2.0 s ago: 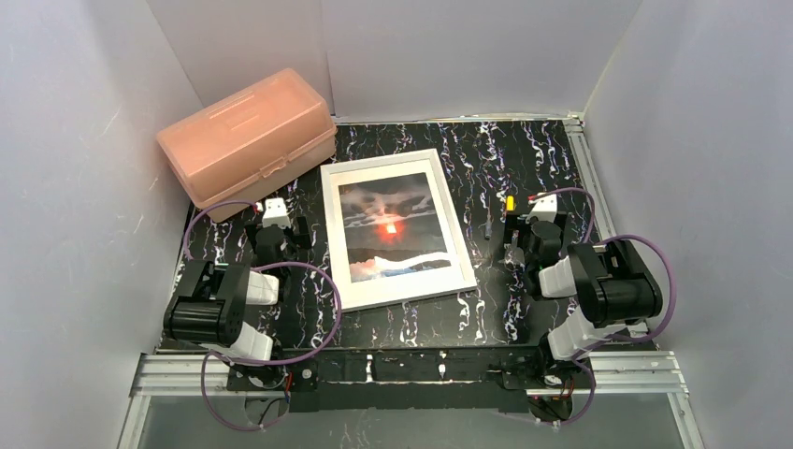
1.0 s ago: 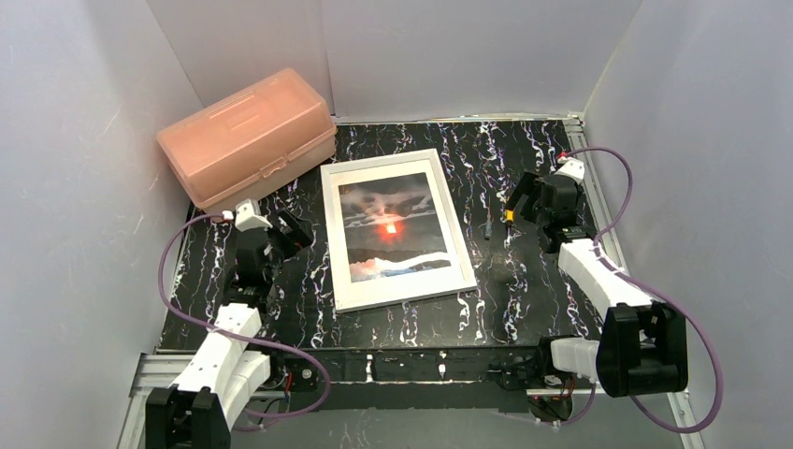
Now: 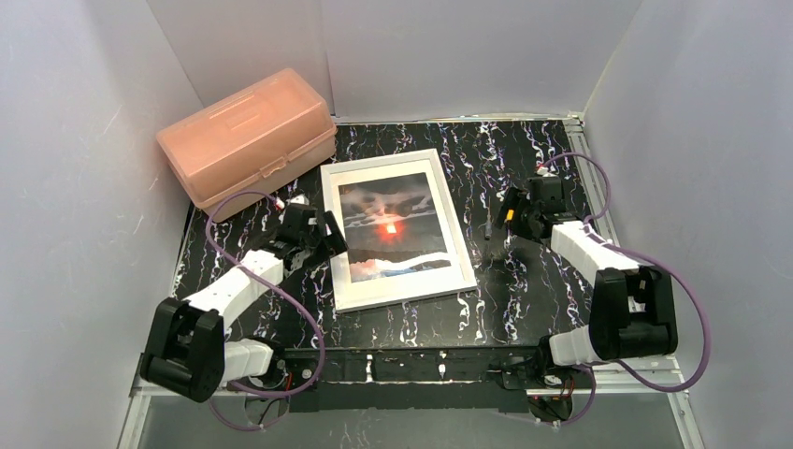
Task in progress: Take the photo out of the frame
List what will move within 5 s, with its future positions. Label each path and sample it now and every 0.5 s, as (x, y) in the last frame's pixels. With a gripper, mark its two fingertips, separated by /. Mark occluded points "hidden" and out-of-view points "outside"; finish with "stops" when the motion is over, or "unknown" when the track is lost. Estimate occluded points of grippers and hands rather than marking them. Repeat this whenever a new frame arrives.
robot's left gripper: (318, 260)/(346, 245) (321, 269)/(345, 258) (332, 271)/(340, 267) (335, 264)/(335, 264) (326, 274)/(348, 264) (329, 287)/(352, 277) (336, 283)/(350, 277) (341, 280)/(345, 278) (339, 281)/(342, 279) (343, 274)/(343, 274) (332, 279)/(352, 270)
robot's right gripper: (496, 221)/(524, 232) (506, 208)/(537, 221) (497, 217)/(527, 227) (484, 219)/(512, 226) (447, 233)/(477, 228) (449, 229)/(479, 220) (444, 236)/(470, 222) (441, 240)/(465, 225) (412, 269)/(432, 245) (399, 288)/(414, 255) (395, 284)/(412, 252)

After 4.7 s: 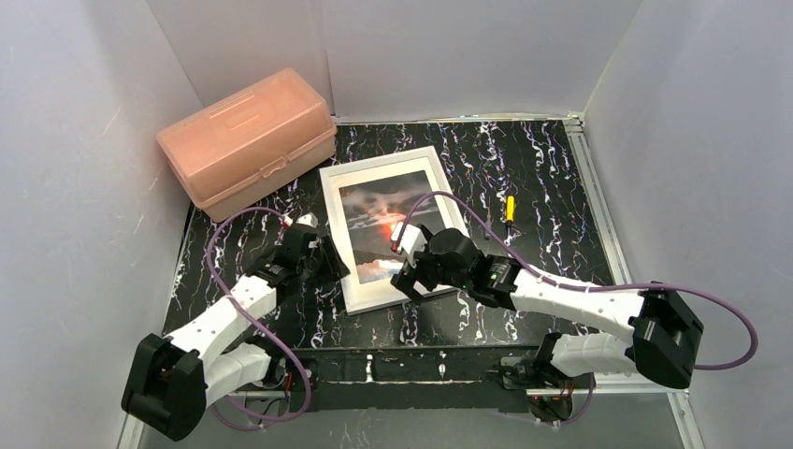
robot's left gripper: (336, 277)/(348, 272) (329, 285)/(357, 273) (328, 287)/(357, 274) (321, 287)/(348, 271) (324, 289)/(350, 272) (332, 290)/(356, 273) (332, 291)/(356, 273) (328, 291)/(352, 273) (326, 291)/(350, 273) (335, 291)/(357, 271) (334, 291)/(354, 270)
robot's right gripper: (396, 286)/(412, 253) (391, 285)/(407, 253) (383, 305)/(388, 273) (390, 311)/(391, 288) (389, 302)/(389, 293) (379, 283)/(379, 283) (378, 300)/(380, 268) (384, 311)/(382, 289) (378, 298)/(378, 296) (376, 292)/(375, 285) (383, 305)/(382, 276)

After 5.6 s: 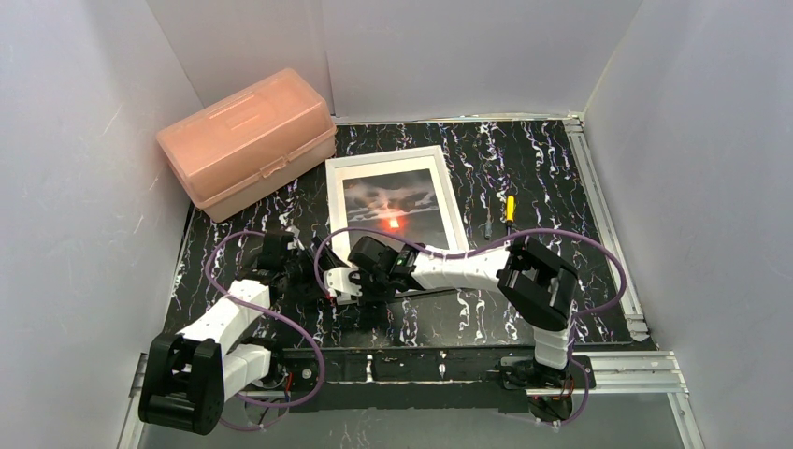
robot's right gripper: (374, 295)/(374, 292) (370, 290)/(370, 286) (371, 303)/(368, 275) (379, 310)/(377, 285) (373, 298)/(372, 290) (374, 294)/(373, 285) (368, 286)/(368, 286) (369, 300)/(369, 270) (371, 302)/(371, 269) (377, 301)/(377, 284) (372, 291)/(372, 287)

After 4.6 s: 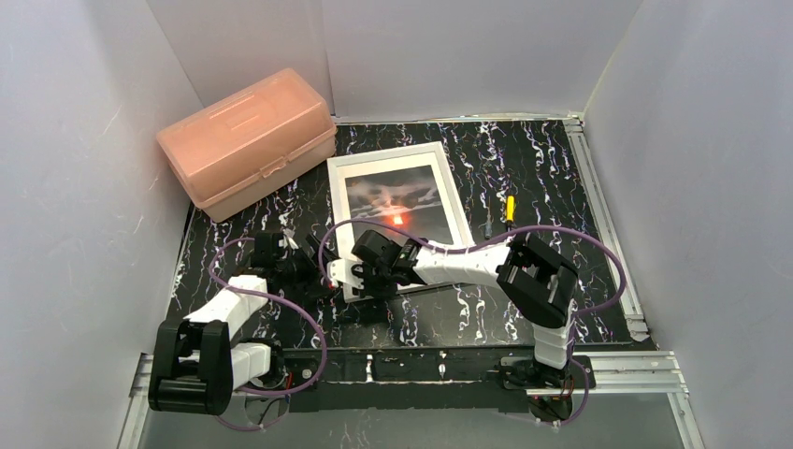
white picture frame: (398, 218) (399, 218) (399, 218) (400, 215) (402, 209) (403, 206) (403, 204) (408, 202) (413, 200) stops
robot's left gripper: (333, 290)/(348, 265) (339, 289)/(352, 263) (346, 285)/(354, 264) (347, 273)/(350, 264) (348, 267)/(350, 259) (348, 261)/(349, 255) (348, 260)/(350, 250) (340, 262)/(347, 236) (330, 220)/(338, 191) (325, 199)/(336, 164) (352, 195)/(369, 164)
robot's right gripper: (376, 295)/(375, 289) (371, 290)/(371, 287) (370, 290)/(370, 287) (366, 294)/(367, 268) (376, 306)/(379, 268) (373, 288)/(379, 259) (380, 270)/(382, 262) (390, 262)/(395, 253) (405, 257)/(413, 247) (406, 268)/(414, 258) (409, 269)/(417, 258)

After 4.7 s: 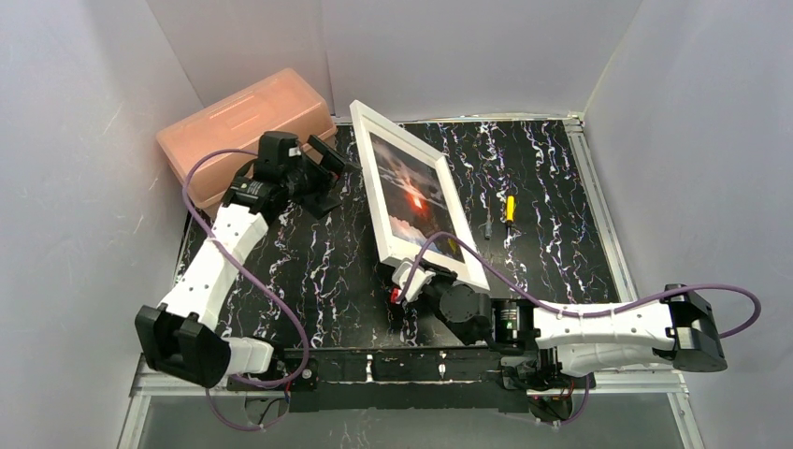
white picture frame: (415, 198) (415, 201) (413, 203) (385, 208) (356, 223) (348, 226) (357, 226) (367, 224) (378, 220) (390, 225) (399, 232)
robot's left gripper: (341, 199)/(356, 166) (360, 188)/(378, 160) (368, 184)/(372, 178) (342, 188)/(348, 183) (319, 196)/(326, 191) (312, 191)/(320, 187) (324, 191)/(331, 187) (349, 176)/(365, 162) (380, 184)/(398, 168) (384, 196)/(403, 180) (333, 217)/(360, 203)
robot's right gripper: (407, 267)/(415, 257) (409, 273)/(417, 262) (400, 281)/(419, 255) (398, 268)/(428, 237) (421, 237)/(444, 228) (413, 250)/(423, 249) (401, 256)/(401, 256) (389, 259)/(389, 259) (388, 259)/(388, 259) (396, 241)/(396, 241) (405, 248)/(405, 248)

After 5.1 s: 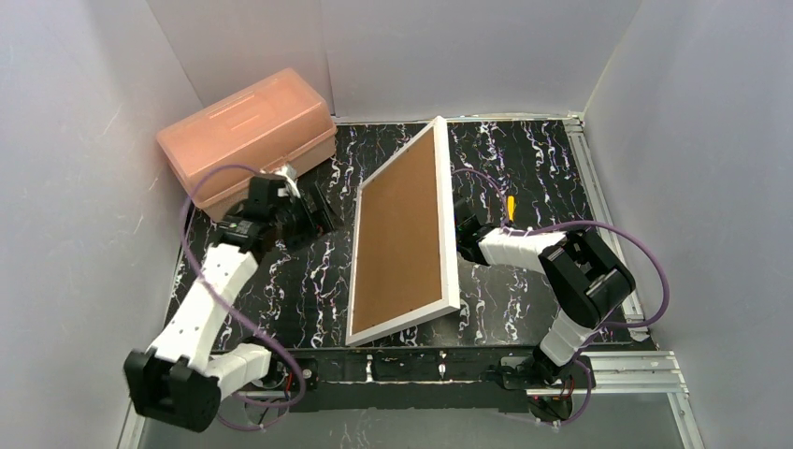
white picture frame: (401, 234) (390, 237) (398, 236) (399, 234) (391, 229) (382, 224) (385, 222) (398, 224) (405, 238) (406, 249) (406, 256)
robot's left gripper: (321, 235)/(345, 220) (329, 277)/(346, 266) (333, 276)/(340, 271) (342, 274)/(345, 272) (345, 273)/(347, 271) (347, 271)/(348, 270) (348, 271)/(348, 270) (350, 269)/(350, 269) (343, 278)/(343, 278) (338, 275)/(339, 274) (328, 267)/(337, 261)
robot's right gripper: (405, 252)/(405, 252) (402, 245)/(402, 245) (407, 244)/(407, 244) (414, 240)/(415, 240) (416, 220)/(420, 222) (416, 208)/(420, 210) (417, 195)/(423, 196) (416, 193)/(427, 197) (437, 218)/(455, 222) (445, 249)/(467, 256) (456, 233)/(485, 239)

